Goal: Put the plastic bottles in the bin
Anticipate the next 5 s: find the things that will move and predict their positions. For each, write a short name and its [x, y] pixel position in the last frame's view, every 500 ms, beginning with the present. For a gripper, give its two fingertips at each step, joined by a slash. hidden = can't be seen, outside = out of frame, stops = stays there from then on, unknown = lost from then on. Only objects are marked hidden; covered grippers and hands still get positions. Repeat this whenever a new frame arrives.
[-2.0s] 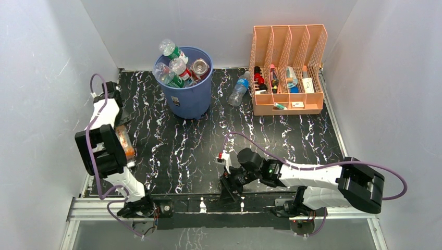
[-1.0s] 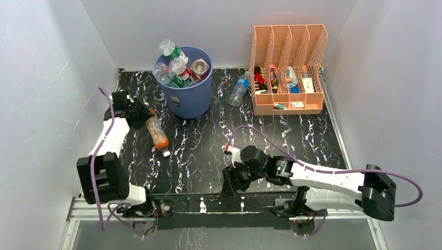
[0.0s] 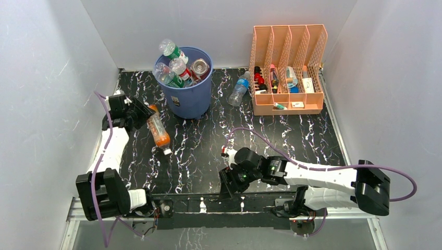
orange-label plastic bottle: [159, 129] [166, 136] [172, 141] [169, 139] [168, 138] [169, 138] [169, 138] [169, 137] [168, 133] [167, 127] [166, 122]
left gripper: [156, 111]/[144, 124] [159, 115]/[146, 130] [161, 119]/[148, 136] [160, 119]/[147, 137] [160, 126]/[147, 144] [168, 142]/[156, 162] [168, 142]/[158, 162] [165, 137]/[156, 158] [163, 129]/[155, 150] [161, 118]/[156, 142] [160, 110]/[154, 131]
right gripper: [220, 196]/[232, 195] [218, 196]/[229, 196] [215, 196]/[225, 196] [202, 187]/[212, 187] [193, 166]/[203, 166] [198, 152]/[208, 151] [200, 153]/[211, 151] [202, 152]/[213, 151] [206, 153]/[217, 152] [212, 151]/[224, 149] [216, 150]/[227, 148]

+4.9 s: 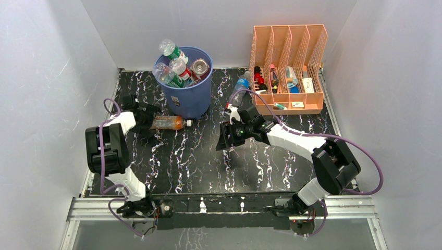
orange-label plastic bottle: [166, 122] [166, 120] [165, 117] [152, 91] [161, 47] [177, 26] [185, 30] [190, 42] [192, 45] stops
left gripper: [160, 110]/[154, 131] [158, 109]/[152, 125] [156, 106]/[148, 118] [141, 77]/[135, 87] [153, 30]/[144, 44] [172, 7]/[162, 23] [184, 15]/[177, 30] [192, 32]/[186, 46] [200, 41]/[193, 54] [198, 45]/[190, 60] [187, 57]/[178, 74]
right gripper: [216, 150]/[227, 148] [218, 149]/[230, 147] [219, 150]/[231, 147] [221, 148]/[234, 146] [225, 148]/[238, 147] [227, 148]/[240, 148] [226, 149]/[239, 148] [226, 150]/[239, 149] [226, 150]/[239, 149] [227, 142]/[239, 142] [227, 119]/[240, 120]

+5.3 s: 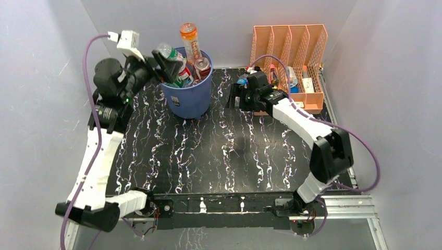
blue-label clear water bottle: [239, 89] [239, 89] [239, 89] [240, 93] [236, 105] [224, 119] [212, 128] [200, 126] [190, 126] [189, 129] [196, 136]
left gripper: [182, 64]/[172, 82] [185, 92]/[173, 106] [190, 103]/[176, 116] [190, 107]/[177, 120] [191, 112]/[178, 125] [195, 121]/[180, 132] [197, 126]/[183, 138] [197, 127]/[182, 140] [198, 129]/[183, 140] [198, 131]/[184, 141] [203, 137]/[190, 144]
right gripper: [227, 106]/[241, 108] [228, 99]/[240, 102] [225, 95]/[239, 99] [230, 103]/[242, 106] [232, 118]/[242, 118] [225, 137]/[235, 132] [213, 148]/[223, 143] [196, 145]/[208, 140] [186, 146]/[198, 141] [185, 149]/[196, 143] [207, 146]/[221, 151]

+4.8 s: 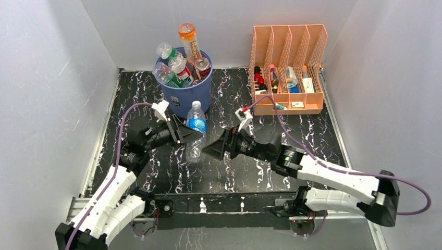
blue-label clear water bottle: [195, 133] [197, 143] [198, 154] [196, 124] [185, 77] [187, 59] [183, 49] [193, 54] [203, 59] [205, 63] [208, 63]
left gripper: [203, 134]/[190, 142] [204, 144]/[191, 150] [205, 154]/[193, 159] [202, 127]/[188, 134] [195, 84]/[184, 98] [197, 66]/[192, 81] [193, 57]/[190, 74] [199, 61]/[196, 78] [200, 64]/[198, 81] [196, 68]/[195, 86] [195, 72]/[194, 89]
right gripper: [202, 151]/[216, 156] [219, 134]/[232, 141] [237, 118]/[249, 125] [237, 118]/[249, 125] [234, 127]/[248, 132] [235, 134]/[249, 138] [235, 136]/[249, 140] [235, 137]/[249, 140] [236, 139]/[249, 142] stops

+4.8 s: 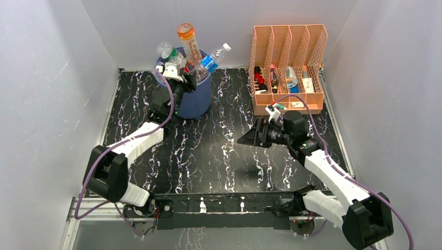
blue-label clear water bottle: [208, 65] [209, 60] [209, 60] [209, 59] [208, 59] [206, 60] [201, 64] [197, 65] [198, 65] [203, 64] [209, 63]
left gripper: [195, 72]/[194, 89] [194, 72]/[194, 90] [193, 71]/[194, 90] [193, 71]/[193, 90] [193, 71]/[193, 90] [192, 70]/[194, 89] [189, 70]/[193, 92] [185, 68]/[190, 92] [187, 68]/[191, 92] [191, 68]/[194, 92] [195, 68]/[199, 90]
right gripper: [237, 142]/[251, 145] [236, 140]/[250, 144] [235, 93]/[249, 100] [234, 46]/[247, 56] [221, 37]/[234, 48] [212, 36]/[225, 47] [204, 38]/[217, 48] [193, 41]/[206, 50] [195, 41]/[208, 51] [206, 45]/[219, 54] [220, 47]/[232, 55]

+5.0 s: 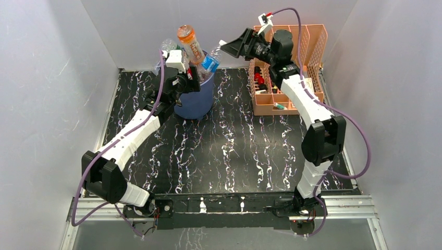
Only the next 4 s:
blue-label clear water bottle: [209, 64] [202, 66] [198, 68] stops
left gripper: [195, 68]/[199, 90] [192, 66]/[196, 91] [187, 66]/[192, 92] [167, 76]/[178, 102] [172, 103]/[179, 125] [164, 114]/[171, 133] [160, 117]/[166, 134] [162, 117]/[168, 132] [161, 123]/[167, 138]
right gripper: [220, 47]/[233, 55] [226, 57]/[239, 64] [234, 69]/[246, 75] [248, 88]/[259, 96] [271, 124]/[283, 129] [282, 136]/[292, 141] [283, 138]/[293, 144] [277, 146]/[288, 149] [277, 142]/[287, 145]

